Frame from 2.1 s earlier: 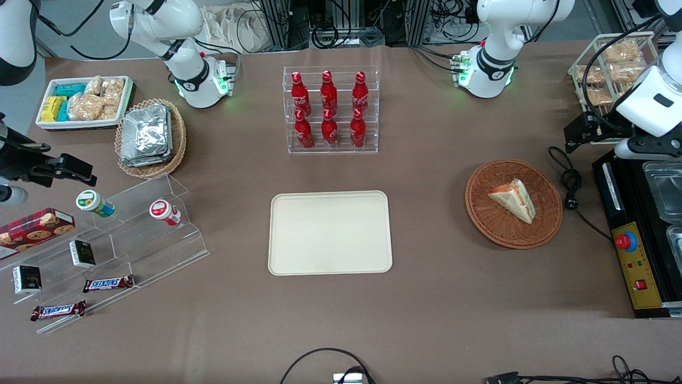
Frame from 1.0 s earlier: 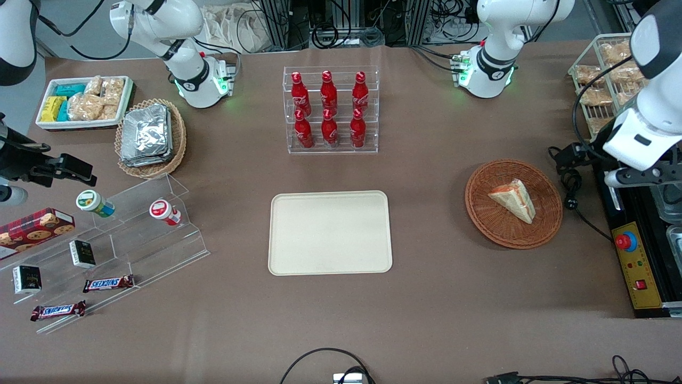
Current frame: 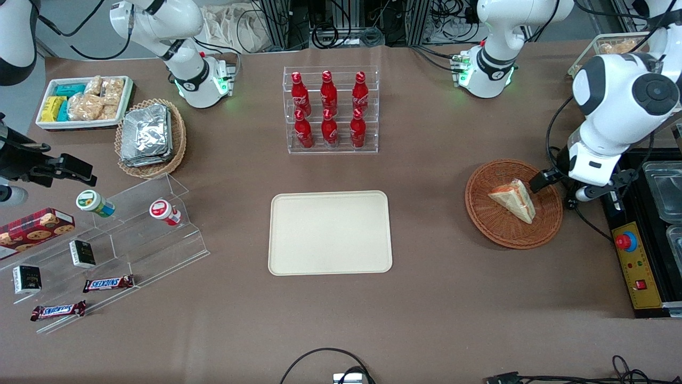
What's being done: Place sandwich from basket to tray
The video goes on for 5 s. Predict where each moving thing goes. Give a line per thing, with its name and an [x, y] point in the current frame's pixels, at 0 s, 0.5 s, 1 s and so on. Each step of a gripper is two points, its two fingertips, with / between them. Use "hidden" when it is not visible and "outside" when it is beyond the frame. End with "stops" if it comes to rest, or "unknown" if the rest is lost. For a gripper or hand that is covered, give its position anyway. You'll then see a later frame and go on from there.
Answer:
triangular sandwich: [514, 199] [514, 199] [514, 199] [514, 199] [514, 199] [513, 200] [510, 202] [506, 199] [477, 197] [452, 198] [421, 203]
gripper: [533, 191]/[562, 178] [523, 193]/[547, 178] [517, 199]/[536, 181] [509, 204]/[526, 186] [507, 203]/[523, 186] [507, 199]/[514, 192] [510, 194]/[514, 191] [505, 188]/[510, 186] [474, 185]/[481, 184] [452, 183]/[459, 183] [419, 188]/[427, 188]

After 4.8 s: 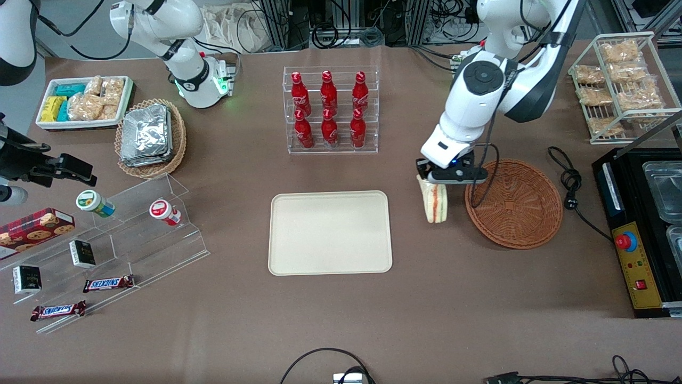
triangular sandwich: [433, 199] [403, 210] [379, 220] [375, 224] [370, 228] [365, 226] stops
gripper: [430, 185]/[437, 185] [398, 194]/[405, 193] [374, 204]/[382, 204] [371, 208]/[380, 208] [365, 216]/[374, 216] [359, 216]/[370, 216] [351, 213]/[371, 214] [347, 216]/[375, 217] [359, 226]/[388, 223] [383, 233]/[415, 225] [424, 237]/[458, 224]

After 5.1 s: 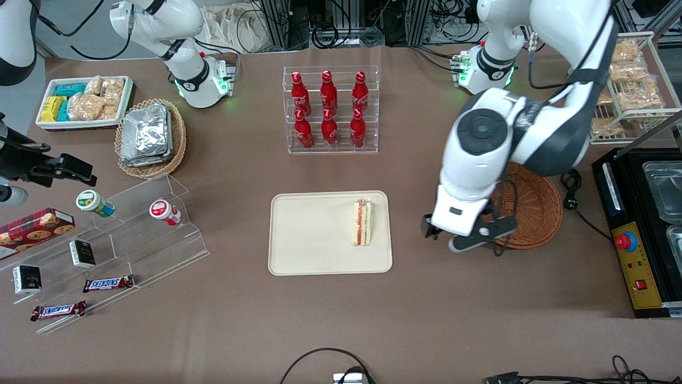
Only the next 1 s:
gripper: [437, 237]/[471, 223] [481, 230]/[518, 218] [523, 214]/[564, 206]

